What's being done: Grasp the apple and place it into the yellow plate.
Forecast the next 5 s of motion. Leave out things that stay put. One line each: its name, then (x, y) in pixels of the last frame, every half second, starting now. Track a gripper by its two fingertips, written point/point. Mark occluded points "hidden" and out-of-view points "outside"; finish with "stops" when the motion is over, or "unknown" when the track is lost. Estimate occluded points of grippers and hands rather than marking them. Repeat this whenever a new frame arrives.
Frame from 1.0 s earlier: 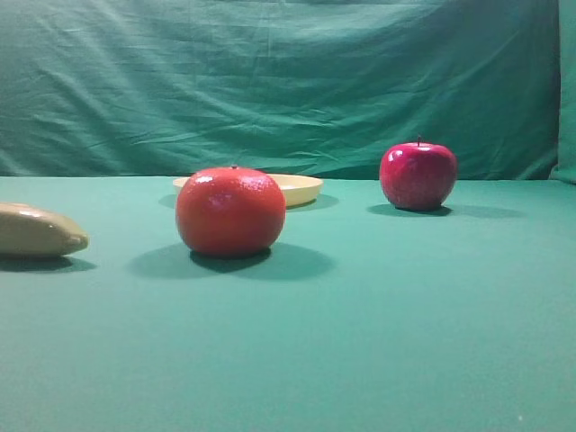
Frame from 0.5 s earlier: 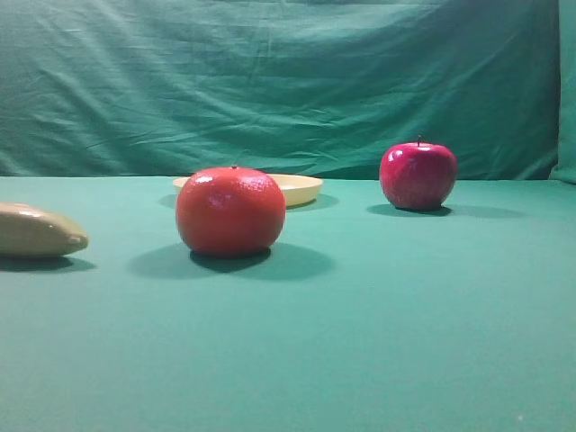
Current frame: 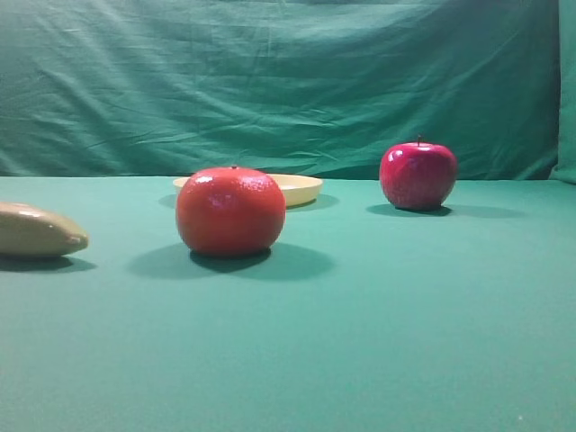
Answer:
red apple: (419, 176) (419, 176) (419, 176) (419, 176) (419, 176) (419, 176) (419, 176) (421, 174) (423, 172) (340, 110) (277, 124)
black robot gripper: outside outside outside outside outside (510, 44)/(542, 48) (435, 88)/(513, 93) (411, 133)/(484, 130) (387, 178)/(455, 168) (304, 116)/(369, 114) (241, 131)/(305, 130)

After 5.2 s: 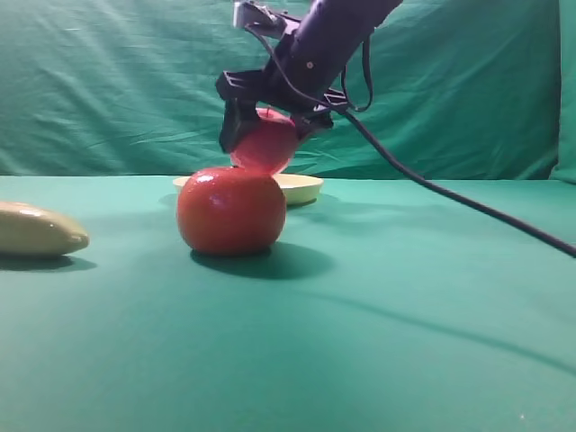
red apple: (263, 142) (259, 167) stops
black robot gripper: (226, 151)/(290, 149) (255, 91)/(307, 94) (302, 3)/(335, 6) outside outside outside outside outside outside outside outside

